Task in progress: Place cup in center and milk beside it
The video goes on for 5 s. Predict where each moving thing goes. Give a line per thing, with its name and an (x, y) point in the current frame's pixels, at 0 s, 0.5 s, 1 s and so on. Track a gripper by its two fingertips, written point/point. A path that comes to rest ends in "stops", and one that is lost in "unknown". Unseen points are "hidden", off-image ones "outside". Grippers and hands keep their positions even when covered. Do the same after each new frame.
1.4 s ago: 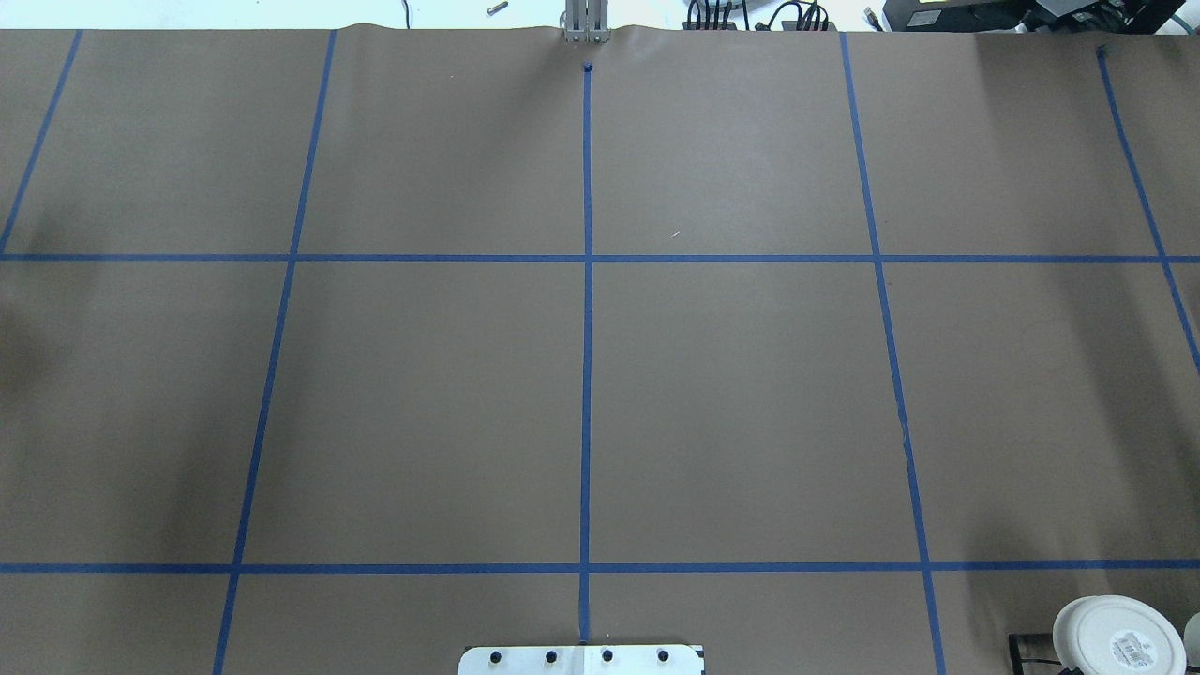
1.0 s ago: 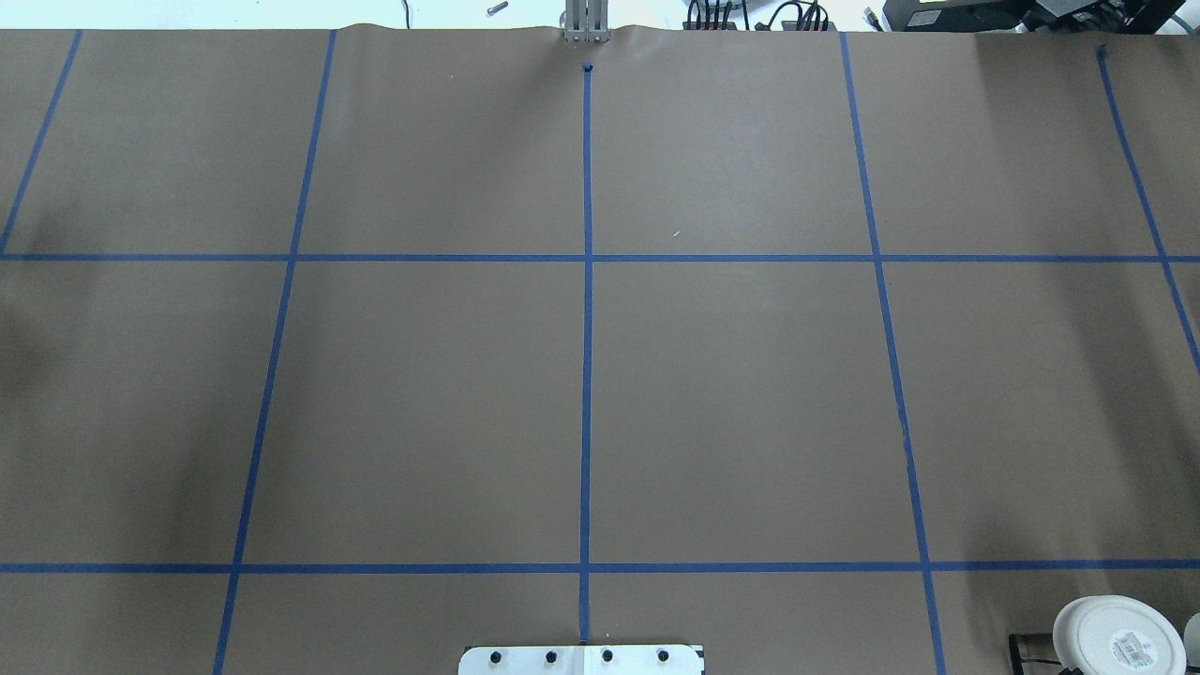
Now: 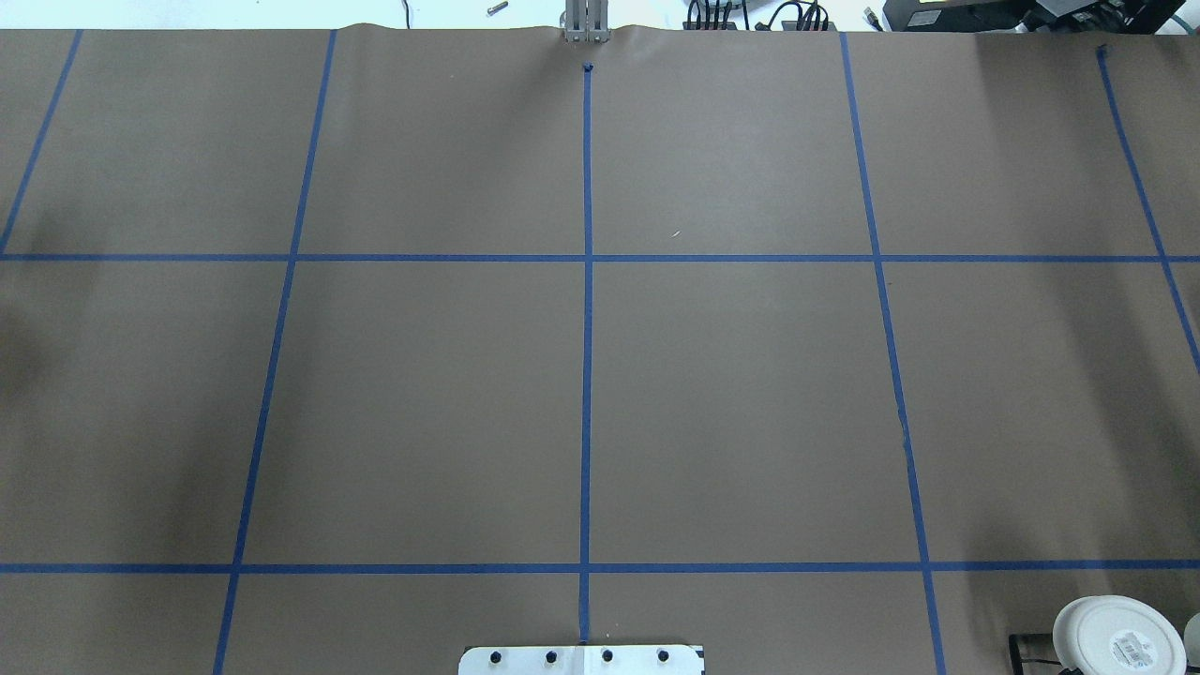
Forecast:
white cup: hidden hidden hidden hidden hidden hidden (1174, 150) (1065, 146) (860, 138) (678, 171) (618, 224)
robot's right gripper: outside outside outside outside outside outside outside (1132, 84)/(1136, 84) (907, 114)/(910, 114) (708, 159)/(712, 159) (643, 226)/(646, 226)

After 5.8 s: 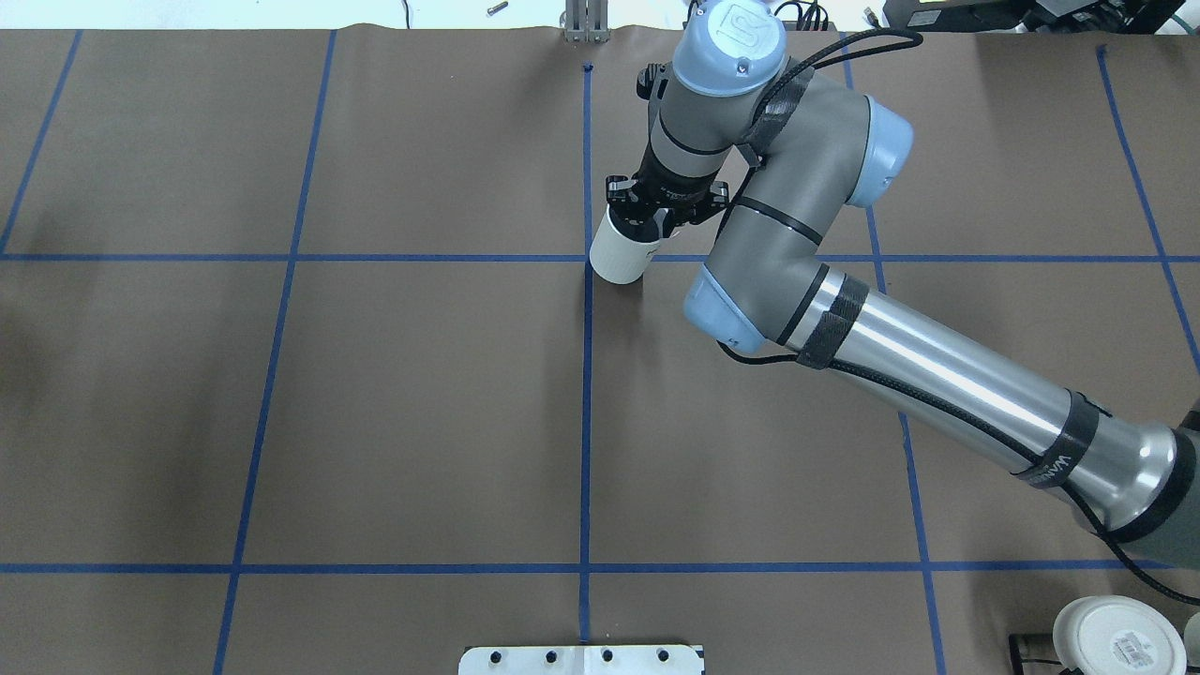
robot's right gripper: (642, 228)/(666, 229) (622, 166)/(692, 176) (719, 97)/(791, 119) (827, 111)/(898, 130) (883, 144)/(954, 162) (896, 155)/(966, 173) stops

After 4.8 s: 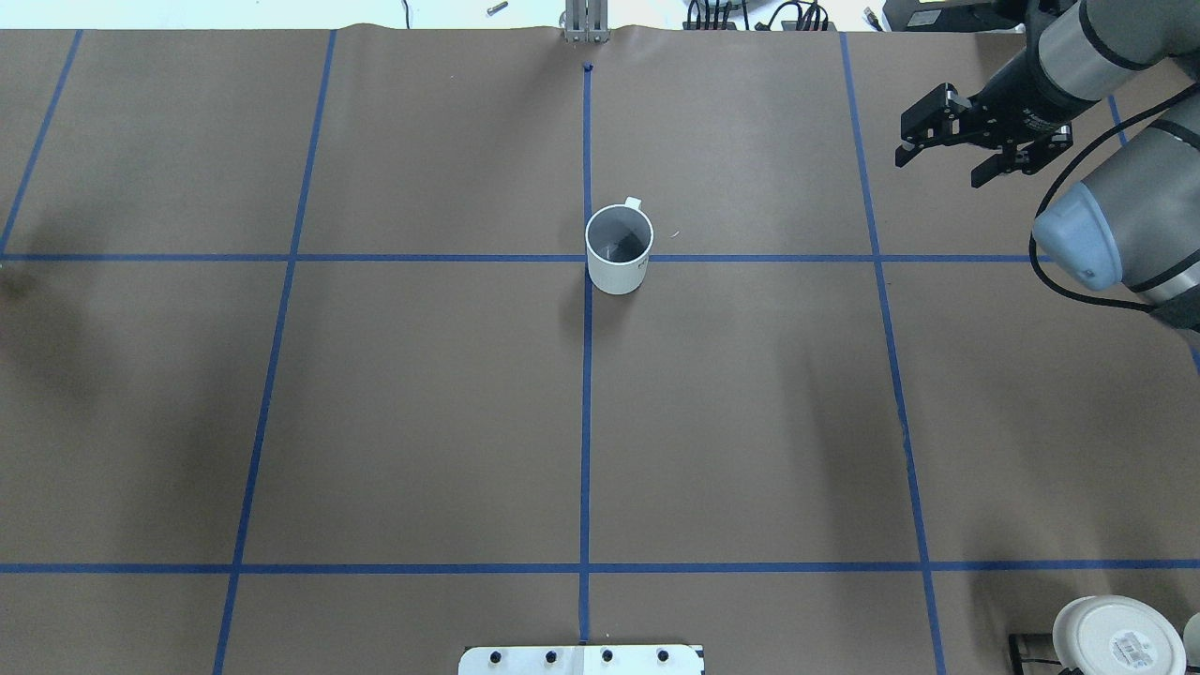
blue and white milk carton: hidden (0, 184) (133, 173) (348, 193) (476, 210) (543, 224) (557, 227) stops
robot's left gripper: outside outside (91, 141)/(127, 148) (321, 157)/(359, 158) (453, 179)/(489, 176) (517, 201)/(552, 197) (512, 202)/(571, 194) (446, 162)/(525, 150) (233, 155)/(315, 152) outside/(19, 176) outside
robot's right gripper: (900, 162)/(969, 180) (901, 163)/(971, 181) (901, 165)/(971, 183) (901, 168)/(971, 185) (900, 167)/(970, 185) (899, 166)/(969, 185) (900, 166)/(970, 184) (910, 164)/(980, 180) (983, 178)/(1054, 185) (1139, 196)/outside outside

